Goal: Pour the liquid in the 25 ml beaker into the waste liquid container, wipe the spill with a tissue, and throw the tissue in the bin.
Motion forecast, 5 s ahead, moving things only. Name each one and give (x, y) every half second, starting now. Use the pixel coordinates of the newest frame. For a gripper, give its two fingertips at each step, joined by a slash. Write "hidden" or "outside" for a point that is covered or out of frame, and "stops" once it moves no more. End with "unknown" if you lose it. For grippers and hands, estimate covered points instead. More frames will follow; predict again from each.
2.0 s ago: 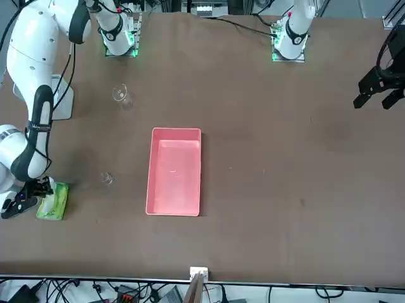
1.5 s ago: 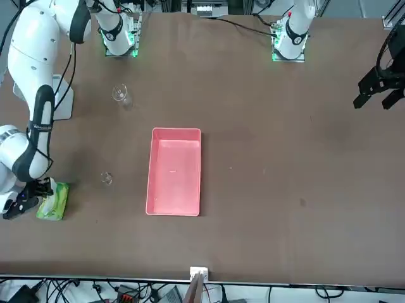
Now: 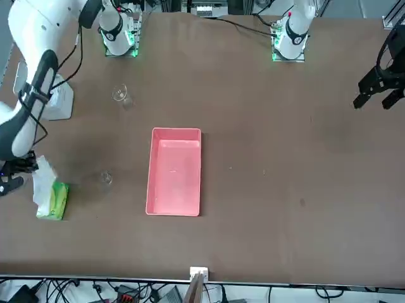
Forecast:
white tissue: (44, 180) (49, 172) (72, 174) (100, 173) (127, 179) (132, 179) (137, 179) (140, 180) (141, 182) stops
left gripper: (38, 169)/(37, 166) (49, 162)/(47, 159) (76, 166)/(75, 163) (106, 169)/(105, 167) (128, 173)/(127, 170) (133, 174)/(132, 171) (138, 175)/(137, 172) (141, 177)/(140, 174) (143, 179)/(142, 175) (145, 180)/(144, 177) (147, 181)/(146, 177)

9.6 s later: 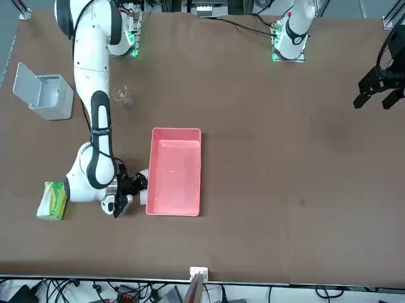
white tissue: (144, 187) (144, 187) (144, 187) (144, 188) (145, 188) (142, 196) (130, 199) (115, 189) (106, 182) (108, 179) (109, 175)
left gripper: (149, 186)/(149, 183) (149, 187)/(149, 184) (149, 189)/(149, 186) (149, 192)/(148, 189) (148, 196)/(147, 193) (142, 198)/(141, 195) (129, 193)/(128, 191) (113, 181)/(112, 179) (105, 174)/(104, 171) (105, 171)/(104, 168) (106, 168)/(104, 165)

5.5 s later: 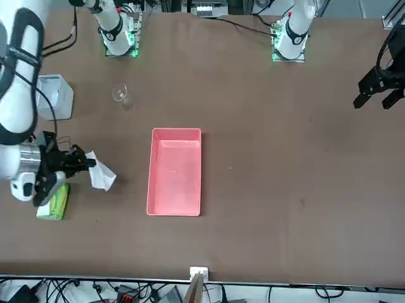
white tissue: (100, 172) (81, 163) (62, 147) (58, 127) (56, 114) (53, 104) (50, 93) hidden hidden hidden hidden
left gripper: (96, 164)/(96, 161) (77, 155)/(77, 152) (59, 138)/(58, 136) (55, 119)/(54, 117) (52, 106)/(51, 103) (49, 95)/(48, 92) (46, 84)/(45, 81) (44, 81)/(44, 78) (44, 81)/(43, 78) (41, 84)/(40, 81) (33, 98)/(33, 95)

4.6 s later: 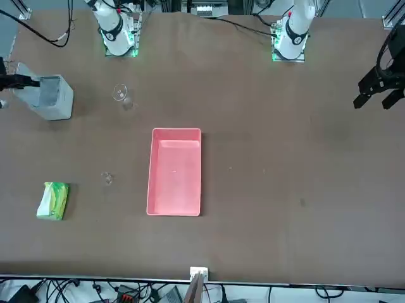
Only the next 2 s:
left gripper: (40, 85)/(39, 82) (31, 103)/(30, 99) (30, 102)/(30, 98) stops

